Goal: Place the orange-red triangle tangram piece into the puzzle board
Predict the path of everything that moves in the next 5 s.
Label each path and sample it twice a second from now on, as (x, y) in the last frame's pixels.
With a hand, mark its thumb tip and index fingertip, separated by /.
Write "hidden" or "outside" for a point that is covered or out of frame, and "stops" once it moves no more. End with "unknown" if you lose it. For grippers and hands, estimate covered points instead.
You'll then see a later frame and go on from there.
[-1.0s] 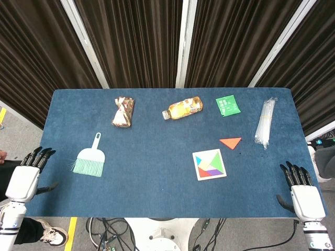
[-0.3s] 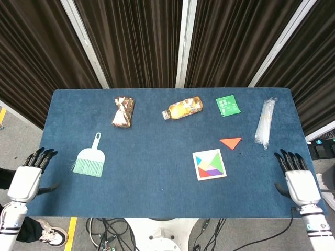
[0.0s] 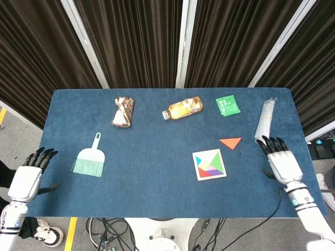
orange-red triangle tangram piece: (231, 143) (231, 143) (231, 143) (231, 143) (232, 143) (232, 144) (223, 147) (211, 153) (207, 156) stops
left robot hand: (59, 184)/(58, 152) (58, 184)/(57, 152) (57, 184)/(55, 152) (56, 185)/(54, 153) (57, 185)/(54, 153) (57, 185)/(54, 153) (56, 185)/(54, 153) stops
right robot hand: (263, 169)/(257, 140) (242, 159)/(232, 133) (236, 155)/(226, 130) (233, 152)/(226, 133) (234, 152)/(229, 136) (234, 152)/(229, 136) (226, 155)/(220, 139) (213, 161)/(207, 145) (210, 164)/(204, 149) stops

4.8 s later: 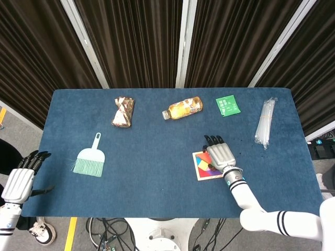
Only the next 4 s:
right robot hand: (209, 165)/(204, 150) (210, 166)/(205, 151) (210, 166)/(205, 151) (210, 166)/(204, 151) (210, 166)/(203, 148) (205, 164)/(195, 140) (201, 162)/(191, 136) (204, 161)/(195, 134) (212, 162)/(203, 133)

